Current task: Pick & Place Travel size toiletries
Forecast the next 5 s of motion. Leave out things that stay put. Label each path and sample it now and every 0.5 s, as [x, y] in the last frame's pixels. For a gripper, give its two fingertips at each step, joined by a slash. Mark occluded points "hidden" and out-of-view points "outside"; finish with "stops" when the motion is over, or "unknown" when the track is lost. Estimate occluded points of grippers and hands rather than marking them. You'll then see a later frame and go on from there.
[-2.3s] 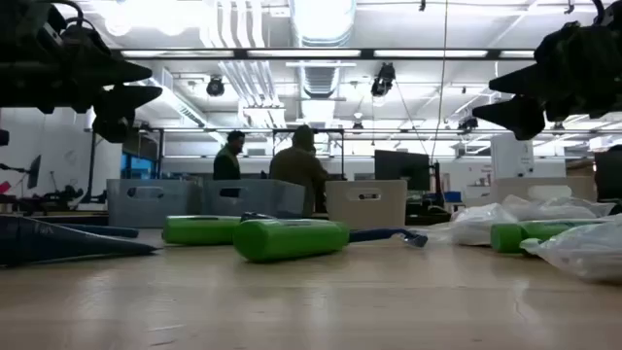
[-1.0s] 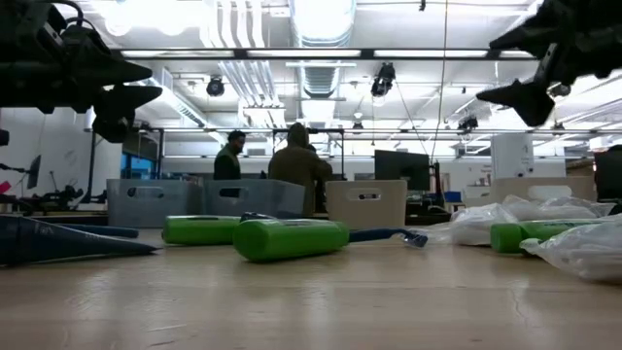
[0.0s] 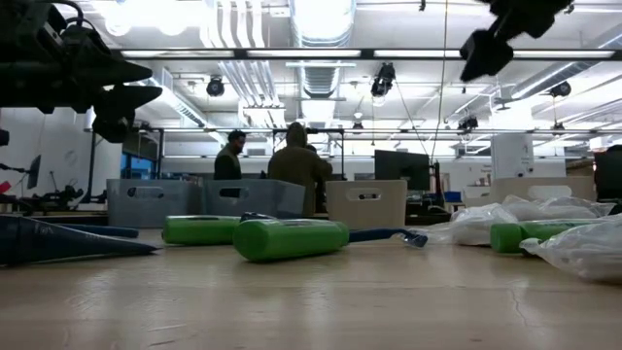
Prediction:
clear labeled bag of white pads: [556, 214] [556, 214] [556, 214] [556, 215] [552, 209] [544, 181] [528, 112] [501, 71] [473, 79] [470, 100] [491, 131]
robot's right gripper: [500, 42]/[467, 81] [526, 143]/[496, 158] [550, 195]/[519, 199] [560, 231]/[527, 226] [550, 221]/[536, 219] [527, 175]/[523, 177] [515, 110]/[513, 116] [492, 67]/[490, 76] [461, 74]/[461, 79] [458, 91]/[464, 96] [485, 111]/[495, 114]

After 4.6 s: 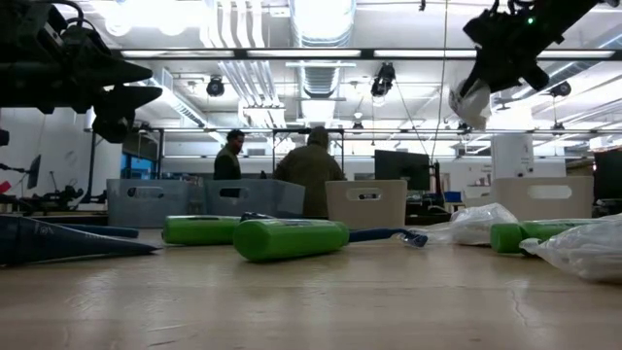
clear labeled bag of white pads: [470, 104] [496, 138] [511, 158] hidden hidden hidden hidden hidden hidden hidden hidden
robot's right gripper: [462, 96]/[469, 99] [494, 115]/[505, 117] [516, 146]/[531, 146] [510, 135]/[522, 136] [491, 134]/[512, 143] [470, 123]/[486, 137] [457, 102]/[467, 121] [466, 116]/[473, 138] [478, 138]/[482, 165] [494, 201]/[488, 211] [487, 246]/[477, 247]

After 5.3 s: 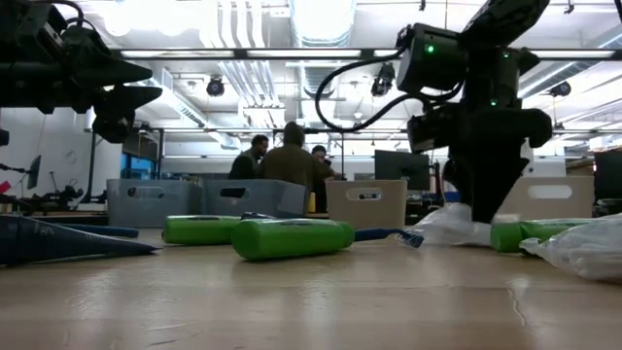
clear plastic bag of white toiletries: [462, 226] [465, 224] [460, 191] [453, 108] [451, 68] [454, 64] [474, 93] [499, 128] [521, 159] [544, 190] [548, 196]
robot's right gripper: [478, 223]/[469, 226] [478, 222]/[476, 223] [478, 193]/[476, 194] [459, 101]/[458, 105] [456, 66]/[458, 70] [466, 61]/[468, 64] [487, 91]/[489, 92] [509, 125]/[513, 125] [535, 168]/[538, 168] [542, 182]/[553, 183] [524, 177]/[554, 179]

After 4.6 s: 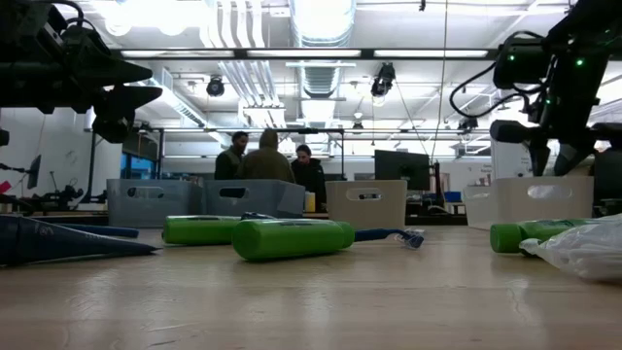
robot's right gripper: [536, 179]/[551, 180] [522, 176]/[555, 178] [496, 143]/[524, 142] [474, 109]/[490, 118] [470, 99]/[478, 115] [535, 128]/[513, 143] [612, 156]/[567, 169] outside/[574, 176] outside/[594, 196] outside/[608, 236] outside

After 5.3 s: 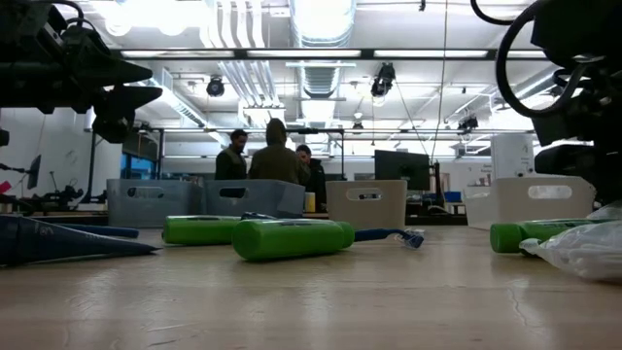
clear labeled vanity pack bag: [612, 226] [605, 202] [591, 163] [542, 125] [471, 108] [428, 110] [441, 133] [494, 154] [520, 170] [523, 176] [524, 176]
robot's right gripper: outside outside outside [544, 117]/[539, 126] [451, 110]/[452, 116] [413, 108]/[417, 115] [433, 135]/[440, 140] [483, 156]/[490, 158] [518, 169]/[529, 168] [511, 176]/[531, 174] [498, 171]/[526, 167]

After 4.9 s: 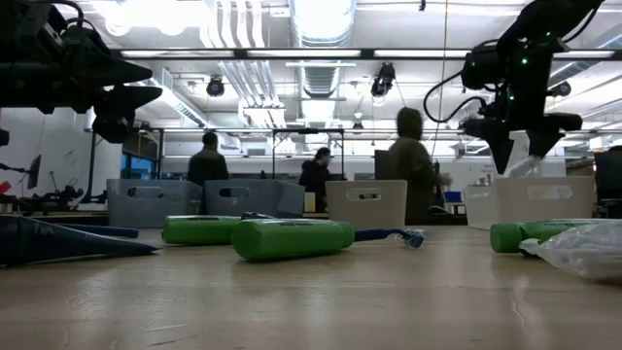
robot's right gripper: [500, 172]/[529, 168] [482, 159]/[510, 157] [460, 135]/[480, 134] [442, 118]/[455, 122] [453, 109]/[453, 118] [500, 116]/[475, 127] [547, 108]/[488, 126] [617, 164]/[495, 181] outside/[566, 222] outside/[559, 265] outside/[593, 265]

